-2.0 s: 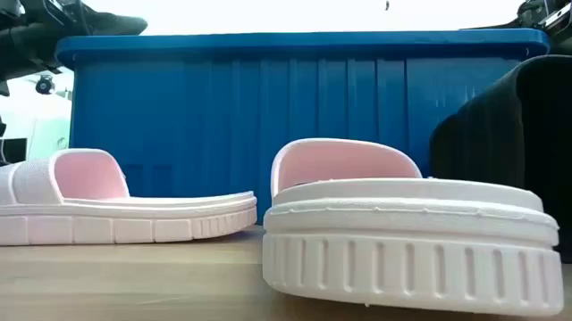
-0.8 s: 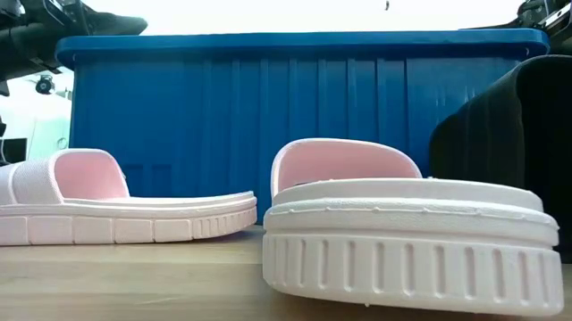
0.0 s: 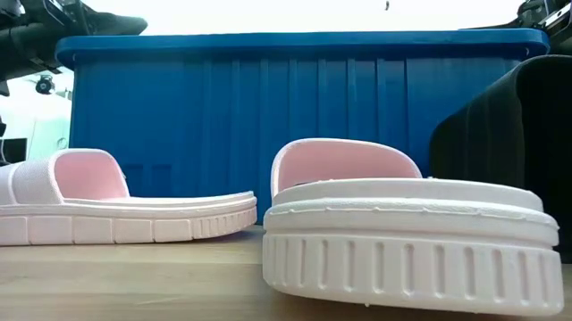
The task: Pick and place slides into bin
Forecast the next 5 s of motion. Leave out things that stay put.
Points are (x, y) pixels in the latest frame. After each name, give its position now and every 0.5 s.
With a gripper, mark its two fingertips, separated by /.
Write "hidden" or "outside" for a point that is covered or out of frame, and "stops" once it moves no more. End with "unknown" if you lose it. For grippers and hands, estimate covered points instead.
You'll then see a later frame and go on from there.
left gripper: (147, 24)/(141, 21) (147, 24)/(141, 21) (147, 24)/(141, 21) (145, 21)/(141, 18) (136, 1)/(130, 0) outside outside outside outside outside outside
right gripper: (459, 31)/(466, 33) (459, 31)/(466, 33) (459, 31)/(466, 33) (461, 18)/(467, 21) (484, 0)/(489, 1) (472, 6)/(476, 10) (471, 7)/(476, 11) (464, 20)/(470, 23) (463, 28)/(468, 31) stops

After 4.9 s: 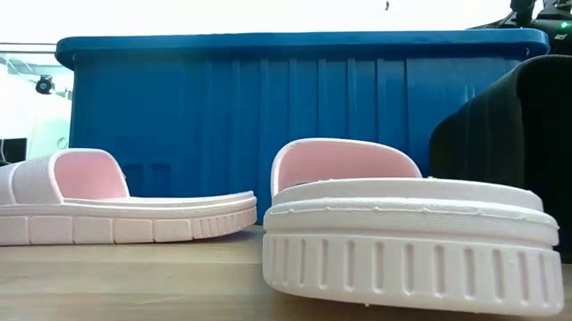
black slide sandal: hidden hidden hidden hidden hidden (5, 132) (5, 27) hidden hidden hidden hidden
left gripper: outside outside outside outside outside outside outside outside outside (231, 96)/(225, 93) (218, 120)/(212, 116)

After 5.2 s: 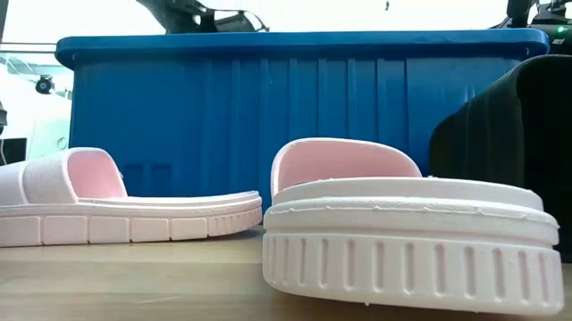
left gripper: (213, 129)/(207, 126) (190, 150)/(185, 147) (167, 165)/(162, 161) (165, 169)/(149, 166) (175, 168)/(147, 164) (189, 144)/(159, 143) (225, 89)/(195, 93) outside outside outside outside
right gripper: (465, 40)/(470, 43) (465, 40)/(470, 43) (465, 40)/(470, 43) (465, 40)/(470, 43) (465, 40)/(470, 43) (465, 40)/(470, 43) (464, 43)/(469, 45) (462, 46)/(467, 49) (461, 50)/(466, 53) stops

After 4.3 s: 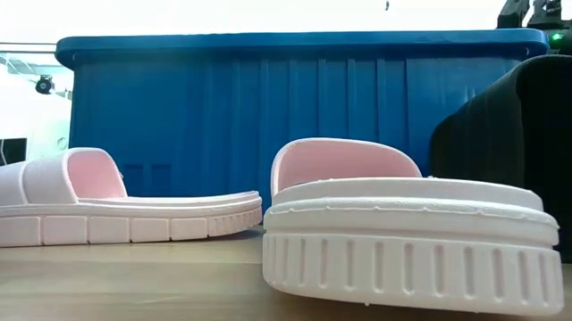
left gripper: outside outside outside outside outside (288, 59)/(281, 59) (240, 100)/(233, 98) (232, 127)/(226, 124) (223, 145)/(217, 143) (221, 144)/(203, 142) (218, 143)/(189, 141)

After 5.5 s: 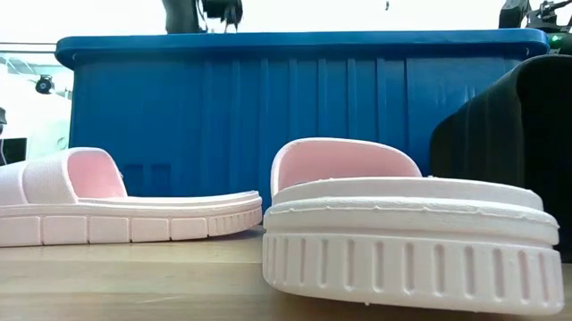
pink slide sandal: (118, 202) (118, 202) (118, 202) (118, 202) (118, 202) (109, 202) (64, 115) hidden hidden hidden hidden
left gripper: (206, 91)/(173, 95) (194, 7)/(170, 1) outside (188, 94)/(85, 98) (115, 170)/(28, 132) (69, 189)/(20, 166) (164, 58)/(148, 49) outside (263, 87)/(256, 86) (263, 119)/(257, 117) (253, 150)/(247, 147)

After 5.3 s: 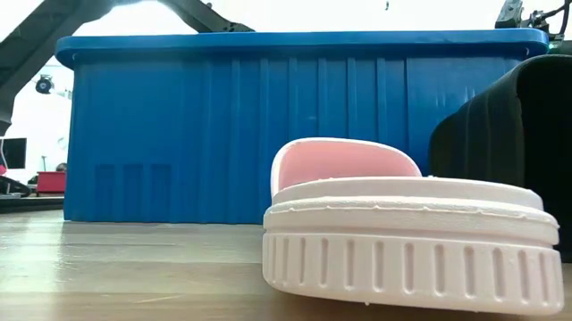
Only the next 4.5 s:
pink slide sandal: (402, 229) (402, 229) (402, 229) (402, 229) (402, 229) (403, 227) (404, 225) (385, 181) hidden (290, 40)
left gripper: (240, 163)/(233, 160) (242, 160)/(225, 158) (254, 153)/(225, 152) (279, 114)/(250, 116) outside outside outside (330, 161)/(322, 149) outside outside

